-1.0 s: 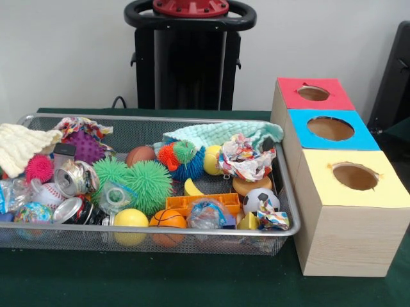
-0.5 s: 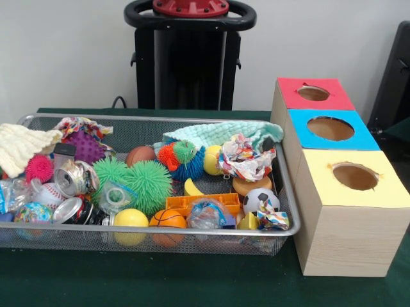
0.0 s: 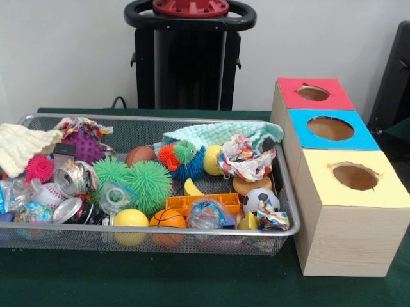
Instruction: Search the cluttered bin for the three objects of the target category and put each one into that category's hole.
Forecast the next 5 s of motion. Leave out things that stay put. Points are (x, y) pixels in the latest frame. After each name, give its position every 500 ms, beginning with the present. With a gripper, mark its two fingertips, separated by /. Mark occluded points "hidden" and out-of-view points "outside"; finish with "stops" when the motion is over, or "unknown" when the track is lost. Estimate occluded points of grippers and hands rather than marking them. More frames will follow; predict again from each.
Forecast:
gripper: outside outside outside outside outside outside outside (9, 96)/outside (33, 102)/(16, 107) (21, 111)/(4, 116) outside

